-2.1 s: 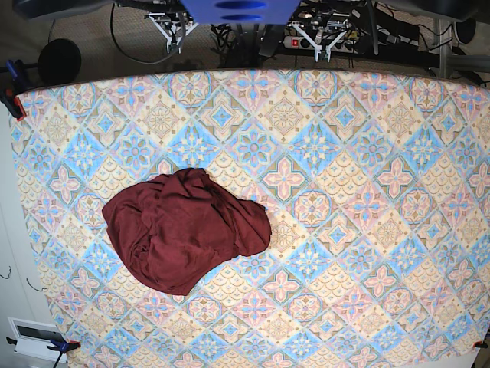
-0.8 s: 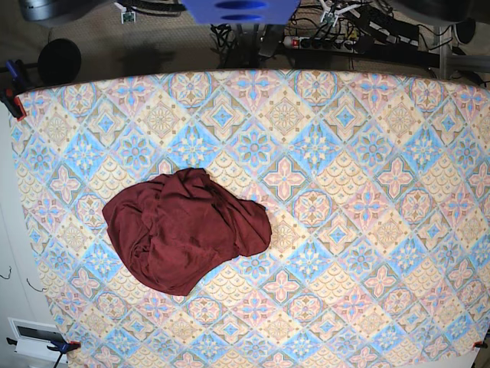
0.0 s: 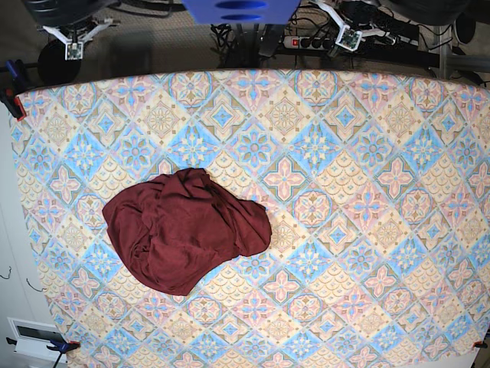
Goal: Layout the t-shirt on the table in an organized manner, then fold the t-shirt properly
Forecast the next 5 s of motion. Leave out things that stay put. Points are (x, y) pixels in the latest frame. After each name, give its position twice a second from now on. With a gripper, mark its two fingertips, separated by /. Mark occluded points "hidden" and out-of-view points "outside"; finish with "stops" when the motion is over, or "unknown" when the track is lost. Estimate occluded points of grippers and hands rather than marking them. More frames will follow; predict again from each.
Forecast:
maroon long-sleeve t-shirt: (182, 228) (182, 228) (182, 228) (182, 228) (182, 228) (225, 232) (225, 232) (225, 232) (222, 230) (207, 216) (185, 192)
robot's left gripper: (334, 46)/(334, 46) (316, 128)/(316, 128) (271, 180)/(259, 177) (220, 216)/(206, 213) (213, 224)/(212, 223) (348, 263)/(348, 263) (348, 241)/(347, 241) (324, 190)/(300, 189) (314, 190)/(290, 189) (313, 192)/(290, 193) (285, 206)/(261, 203)
robot's right gripper: (78, 46)/(78, 46) (83, 98)/(83, 98) (125, 144)/(118, 144) (127, 142)/(114, 142) (126, 152)/(113, 153) (142, 180)/(135, 181) (156, 193)/(140, 195) (142, 224)/(124, 226) (150, 209)/(134, 213) (106, 175)/(105, 175) (65, 110)/(64, 111)

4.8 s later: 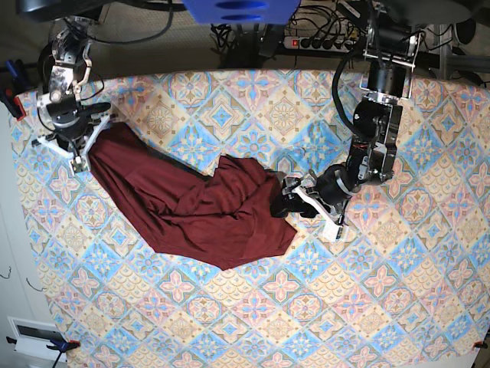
maroon long-sleeve t-shirt: (196, 205) (168, 173) (168, 175) (168, 175) (179, 210) (189, 224) (198, 223) (208, 221) (212, 221) stops
robot's left gripper: (298, 206)/(273, 204) (265, 216)/(265, 216) (263, 209)/(258, 207) (259, 184)/(232, 168) (252, 258)/(248, 256) (285, 353)/(281, 352) (332, 312)/(300, 310) (302, 244)/(275, 234) (300, 203)/(300, 203) (270, 219)/(250, 217) (228, 237)/(227, 237)
robot's right gripper: (82, 148)/(81, 149) (65, 113)/(64, 113) (62, 142)/(61, 142) (63, 137)/(62, 137) (64, 140)/(63, 140) (78, 147)/(78, 147) (78, 144)/(77, 144) (78, 144)/(77, 145) (78, 146)/(77, 146) (89, 146)/(88, 146) (89, 146)/(88, 146)

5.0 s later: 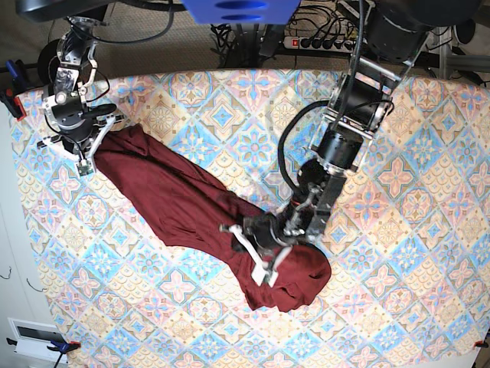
maroon long-sleeve t-shirt: (212, 221) (207, 218) (200, 216) (198, 215) (198, 215) (198, 215) (212, 209) (222, 204) (226, 203) (237, 206) (249, 209)
robot's left gripper: (228, 237)/(227, 237) (278, 290)/(278, 290) (314, 275)/(314, 275) (308, 229)/(296, 227) (312, 237)/(285, 233) (297, 213)/(271, 209) (254, 213)/(230, 212) (266, 208)/(239, 199) (295, 195)/(293, 194) (333, 181)/(332, 180) (333, 180)/(331, 179)
robot's right gripper: (89, 146)/(88, 146) (68, 153)/(67, 153) (50, 168)/(49, 168) (54, 135)/(39, 135) (95, 212)/(79, 217) (125, 211)/(111, 218) (170, 194)/(157, 204) (201, 176)/(188, 187) (206, 210)/(192, 220) (242, 207)/(229, 216) (280, 207)/(267, 219)

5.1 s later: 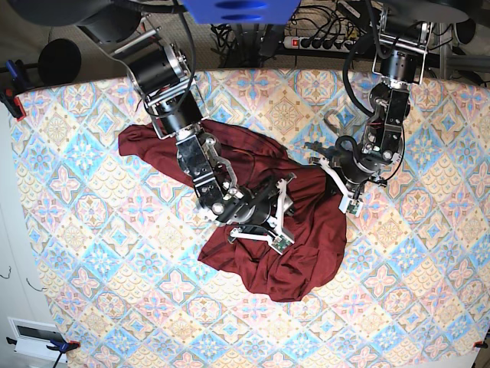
maroon long-sleeve t-shirt: (251, 210) (255, 206) (258, 203) (265, 200) (270, 197) (270, 197) (270, 197) (270, 197) (270, 197) (270, 197) (265, 196)
robot's left gripper: (333, 180)/(331, 179) (327, 166)/(326, 165) (339, 162)/(337, 162) (356, 173)/(354, 173) (360, 170)/(359, 171) (367, 160)/(342, 162) (390, 153)/(369, 160) (390, 153)/(369, 160) (390, 154)/(369, 161) (390, 155)/(369, 162) (391, 162)/(370, 169)
robot's right gripper: (285, 203)/(273, 214) (284, 186)/(272, 196) (280, 191)/(273, 198) (256, 213)/(255, 213) (203, 242)/(203, 242) (302, 197)/(286, 210) (309, 196)/(294, 209) (299, 202)/(284, 213) (299, 208)/(288, 216) (310, 199)/(298, 210) (307, 246)/(307, 247)

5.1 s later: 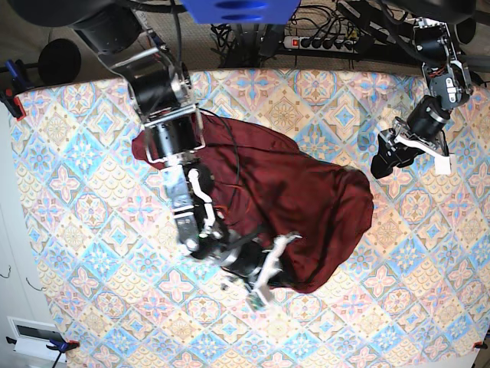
maroon long-sleeve t-shirt: (264, 195) (234, 217) (155, 239) (165, 234) (158, 234) (157, 234) (155, 236) (149, 235) (145, 232) (144, 229) (143, 226)
robot's left gripper: (391, 161)/(370, 168) (395, 162)/(373, 168) (393, 170)/(372, 176) (364, 190)/(339, 191) (330, 201)/(303, 197) (279, 232)/(252, 229) (210, 227)/(182, 213) (200, 217)/(178, 194) (183, 203)/(179, 195) (217, 162)/(217, 162) (242, 110)/(242, 110)
robot's right gripper: (296, 267)/(295, 267) (151, 307)/(150, 307) (32, 330)/(31, 330) (78, 266)/(61, 267) (132, 202)/(116, 211) (152, 166)/(149, 168) (110, 148)/(110, 149) (86, 130)/(86, 130) (91, 119)/(91, 119) (93, 118)/(93, 119) (120, 152)/(110, 159)

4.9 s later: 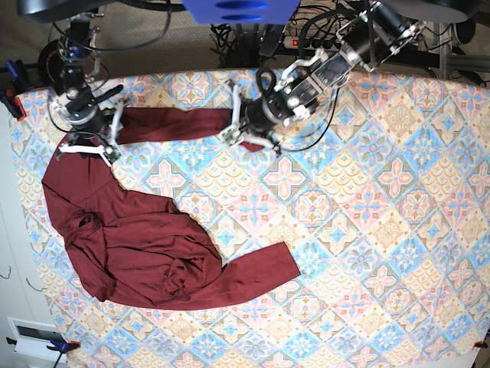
maroon long-sleeve t-shirt: (143, 227) (145, 222) (145, 222) (145, 222) (145, 222) (146, 219) (169, 203) (181, 195) (180, 197) (185, 200) (199, 209)
robot's left gripper: (237, 122)/(237, 122) (261, 110)/(261, 110) (272, 124)/(272, 124) (274, 125)/(274, 125) (273, 127)/(273, 127) (284, 136)/(284, 136) (294, 155)/(294, 155) (280, 193)/(280, 193) (243, 237)/(213, 230) (247, 232)/(244, 231) (311, 275)/(308, 275)
robot's right gripper: (106, 142)/(96, 149) (168, 196)/(159, 205) (182, 189)/(173, 198) (166, 204)/(156, 211) (174, 202)/(165, 208) (187, 183)/(186, 184) (219, 125)/(219, 126) (198, 141)/(197, 142) (191, 144)/(191, 144) (190, 144)/(189, 145) (193, 151)/(192, 152)

